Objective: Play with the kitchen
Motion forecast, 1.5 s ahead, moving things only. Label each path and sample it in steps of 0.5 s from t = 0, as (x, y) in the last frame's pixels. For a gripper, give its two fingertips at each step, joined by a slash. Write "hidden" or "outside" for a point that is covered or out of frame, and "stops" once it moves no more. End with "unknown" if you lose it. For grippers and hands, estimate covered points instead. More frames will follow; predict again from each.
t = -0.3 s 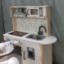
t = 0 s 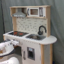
gripper: (15, 40)/(19, 41) (12, 40)/(16, 41) (10, 41)/(14, 42) (8, 41)/(12, 43)

